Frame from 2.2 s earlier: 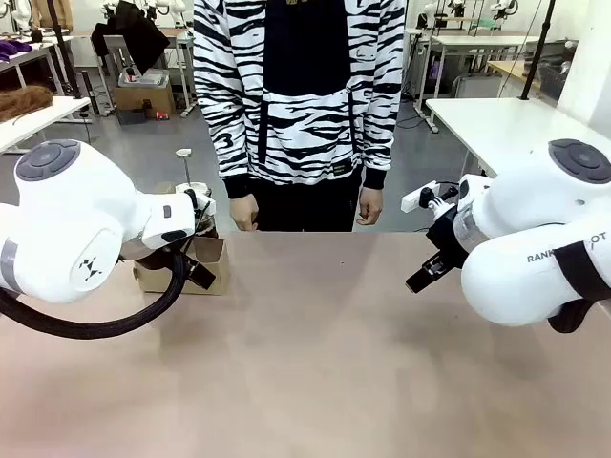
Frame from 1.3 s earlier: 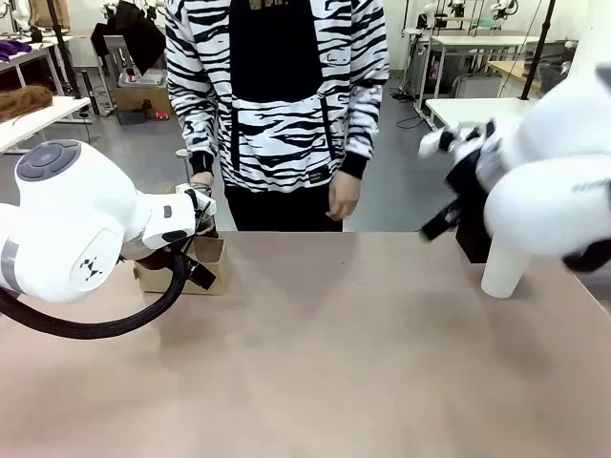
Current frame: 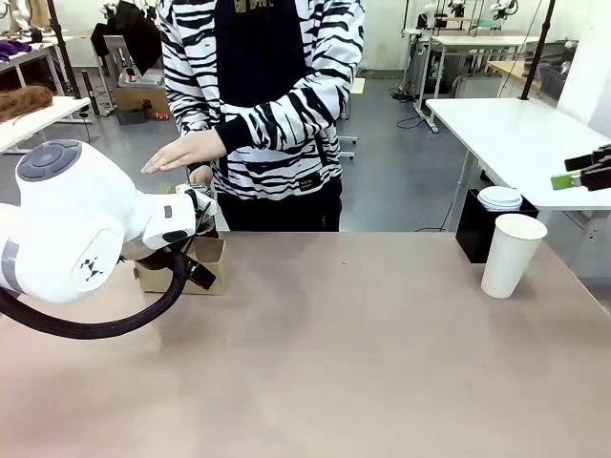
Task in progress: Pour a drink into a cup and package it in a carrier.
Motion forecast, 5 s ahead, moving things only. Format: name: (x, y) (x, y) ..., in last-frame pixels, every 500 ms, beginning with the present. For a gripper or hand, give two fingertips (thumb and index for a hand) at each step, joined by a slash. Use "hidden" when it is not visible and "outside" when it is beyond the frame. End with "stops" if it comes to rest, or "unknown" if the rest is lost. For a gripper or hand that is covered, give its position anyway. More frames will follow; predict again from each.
white paper cup: (511, 256) (511, 256) (511, 256) (511, 256) (511, 256) (511, 256) (511, 256) (511, 256) (511, 256) (511, 254) (504, 242)
glass French press: (197, 214) (197, 214) (197, 214) (197, 214) (197, 214) (197, 214) (199, 212) (198, 174) (197, 135) (217, 137) (250, 132)
hand on the left: (205, 182)/(199, 192) (206, 182)/(199, 192) (206, 182)/(199, 192) outside outside outside outside outside (178, 96)/(169, 108) (201, 94)/(193, 106) (241, 84)/(233, 97)
hand on the right: (161, 169)/(141, 172) (163, 174)/(142, 177) (164, 179)/(142, 181) (170, 184)/(150, 184) (178, 188)/(161, 184) (184, 191)/(169, 181) (184, 189)/(167, 181) (184, 147)/(167, 144) (184, 105)/(166, 107) (211, 103)/(190, 104) (254, 92)/(231, 89)
robot's right gripper: (564, 166)/(551, 181) (573, 179)/(566, 191) (580, 215)/(583, 232) (561, 237)/(565, 256) (555, 240)/(558, 259) (538, 243)/(537, 262) (524, 246)/(520, 263) (508, 246)/(502, 262) (498, 246)/(492, 260) (497, 246)/(492, 259) (501, 235)/(495, 248)

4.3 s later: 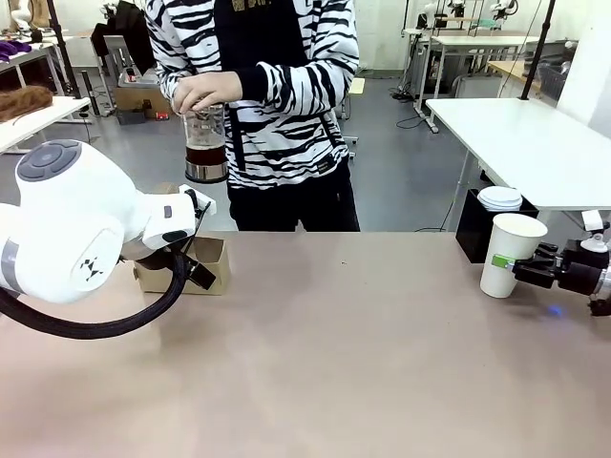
white paper cup: (510, 255) (514, 252) (474, 214) (404, 196) (371, 202) (369, 211) stops
glass French press: (204, 139) (237, 134) (269, 131) (283, 134) (304, 139) (326, 152) (331, 160) (333, 162) stops
hand on the left: (186, 98)/(178, 111) (224, 87)/(217, 100) (269, 82)/(259, 94) (278, 92)/(267, 111) (288, 105)/(287, 123) (317, 121)/(311, 137) (336, 127)/(329, 141) (345, 129)/(337, 142) (351, 130)/(343, 141) (357, 130)/(348, 141) (360, 130)/(350, 141)
hand on the right: (194, 109)/(175, 111) (236, 95)/(214, 93) (283, 90)/(260, 85) (303, 93)/(280, 88) (317, 98)/(305, 92) (327, 99)/(344, 115) (343, 114)/(364, 131) (347, 119)/(373, 140) (349, 122)/(378, 147) (354, 124)/(384, 156) (356, 126)/(386, 160)
robot's right gripper: (497, 246)/(492, 259) (498, 245)/(493, 257) (474, 207)/(468, 218) (393, 188)/(381, 195) (366, 196)/(352, 204) (365, 204)/(351, 212) stops

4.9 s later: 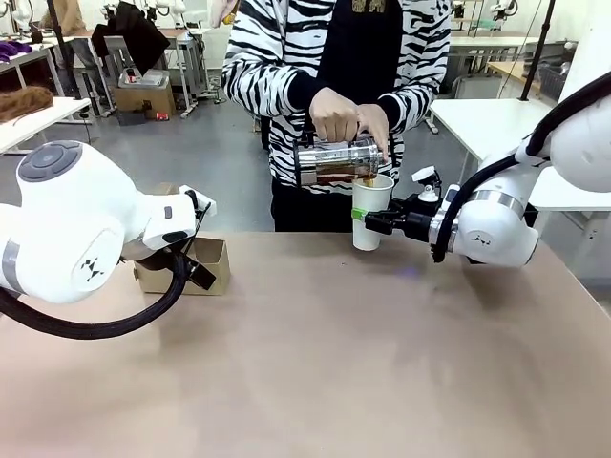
glass French press: (338, 161) (334, 166) (330, 174) (278, 180) (201, 206) (194, 213) stops
hand on the left: (362, 129)/(352, 140) (352, 133)/(343, 144) (323, 143)/(317, 156) (272, 145)/(266, 162) outside outside (230, 228)/(223, 234) (254, 227)/(247, 238) (298, 207)/(314, 219) (340, 229)/(350, 241) (347, 233)/(355, 249)
hand on the right: (358, 126)/(387, 160) (350, 126)/(382, 158) (328, 115)/(354, 139) (295, 141)/(270, 140) (212, 176)/(189, 173) (198, 188)/(173, 183) outside outside (475, 168)/(485, 181) (493, 172)/(498, 186) (382, 180)/(396, 192)

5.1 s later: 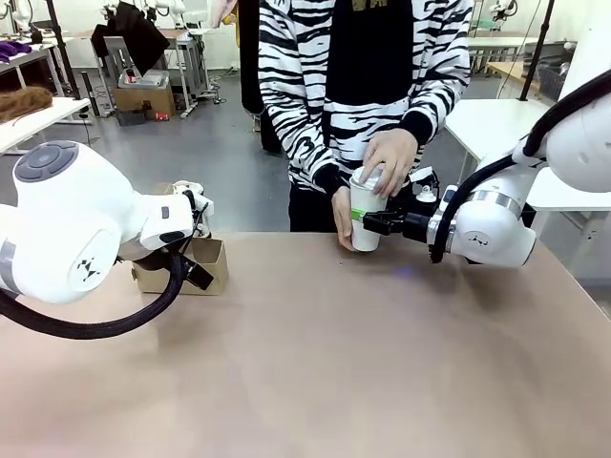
white paper cup: (368, 211) (368, 212) (368, 214) (368, 213) (368, 213) (367, 178) (366, 142) (372, 98) (388, 63) (387, 68) (387, 69)
glass French press: (192, 213) (192, 213) (192, 213) (192, 213) (192, 213) (193, 212) (193, 211) (230, 204) (327, 175) (404, 134) (454, 108)
white plastic lid: (370, 177) (370, 182) (370, 184) (371, 183) (371, 181) (371, 141) (371, 100) (377, 46) (394, 0) stops
hand on the left: (348, 234)/(356, 250) (350, 233)/(355, 249) (341, 233)/(345, 249) (294, 230)/(293, 242) (246, 226)/(241, 236) (231, 211)/(223, 219) (215, 197)/(206, 202) (232, 178)/(225, 188) (310, 153)/(311, 169) outside (451, 97)/(448, 109)
hand on the right: (360, 181)/(376, 193) (352, 188)/(369, 195) (355, 192)/(372, 198) (375, 196)/(384, 203) (394, 199)/(395, 207) (396, 207)/(394, 214) (397, 215)/(393, 221) (380, 202)/(378, 209) outside outside outside
robot's right gripper: (365, 204)/(351, 212) (366, 204)/(352, 212) (366, 206)/(352, 214) (365, 205)/(351, 213) (365, 205)/(351, 213) (365, 205)/(351, 213) (360, 162)/(346, 172) (362, 89)/(344, 95) (383, 55)/(362, 58) (379, 64)/(359, 68) (380, 63)/(359, 67)

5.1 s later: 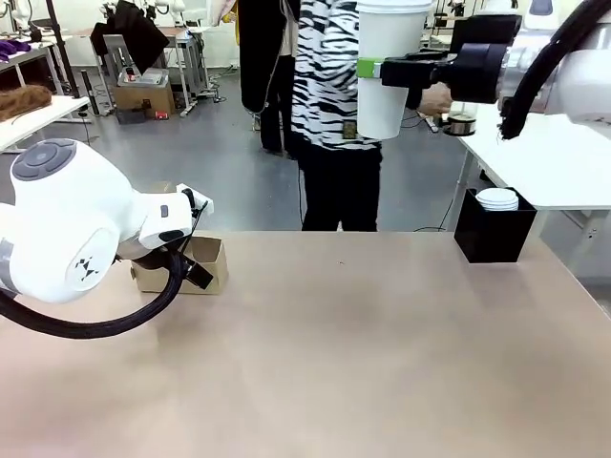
glass French press: (463, 103) (498, 101) (518, 103) (523, 106) stops
cardboard cup carrier: (180, 260) (180, 260) (180, 260) (180, 260) (180, 260) (180, 260) (180, 260) (190, 261) (218, 263) (246, 275) (280, 321)
white paper cup with lid: hidden (151, 241) (151, 241) (151, 241) (151, 241) (151, 241) (151, 241) (160, 242) (184, 243) (211, 254) (247, 300)
hand on the left: (451, 97)/(448, 109) outside outside outside outside outside outside (374, 142)/(366, 147) (324, 143)/(320, 148) (284, 143)/(283, 149) outside
hand on the right: outside outside outside outside outside outside outside (420, 135)/(421, 139) outside outside (371, 165)/(368, 171)
robot's left gripper: (209, 285)/(177, 264) (203, 248)/(165, 231) (189, 188)/(141, 178) (198, 185)/(152, 181) (179, 202)/(166, 201) (172, 202)/(171, 202) (171, 205)/(170, 205) (172, 205)/(171, 205) (185, 183)/(184, 184) (238, 195)/(237, 195) (284, 251)/(283, 251)

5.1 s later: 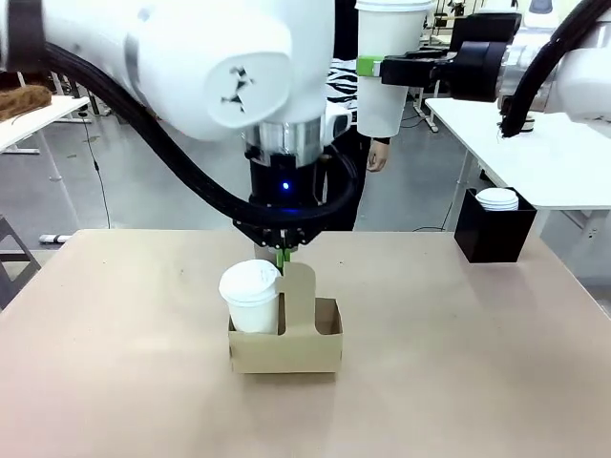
white paper cup: (388, 67) (388, 67) (388, 67) (383, 93) (376, 137) (373, 172) (370, 205) (348, 238) (335, 263) (332, 280) (331, 293)
white plastic lid: (393, 2) (393, 2) (393, 2) (388, 31) (378, 80) (374, 119) (371, 156) (351, 193) (338, 219) (334, 240) (333, 257)
white paper cup with lid: (254, 309) (260, 317) (261, 316) (262, 315) (263, 316) (264, 316) (264, 316) (264, 316) (264, 316) (266, 315) (268, 314)
hand on the left: outside (260, 173)/(260, 180) (251, 181)/(251, 189) (255, 194)/(255, 202) (271, 207)/(272, 214) (268, 217)/(267, 226) (261, 228)/(255, 237) (276, 225)/(272, 235) (285, 225)/(280, 235) stops
hand on the right: (371, 165)/(368, 171) (369, 167)/(366, 173) (360, 173)/(358, 179) (367, 189)/(364, 195) (382, 210)/(376, 217) outside outside outside outside outside (397, 223)/(395, 232)
robot's left gripper: (287, 258)/(286, 258) (300, 275)/(299, 275) (309, 274)/(296, 274) (324, 248)/(273, 246) (227, 217)/(169, 209) (139, 242)/(94, 223) (139, 240)/(95, 220) (120, 237)/(83, 215) stops
robot's right gripper: (380, 62)/(359, 66) (380, 62)/(359, 66) (380, 62)/(359, 66) (378, 71)/(358, 75) (361, 131)/(354, 136) (356, 193)/(359, 209) (352, 197)/(357, 214) (326, 227)/(338, 248) (312, 254)/(326, 274) (310, 266)/(326, 285) (310, 294)/(328, 313)

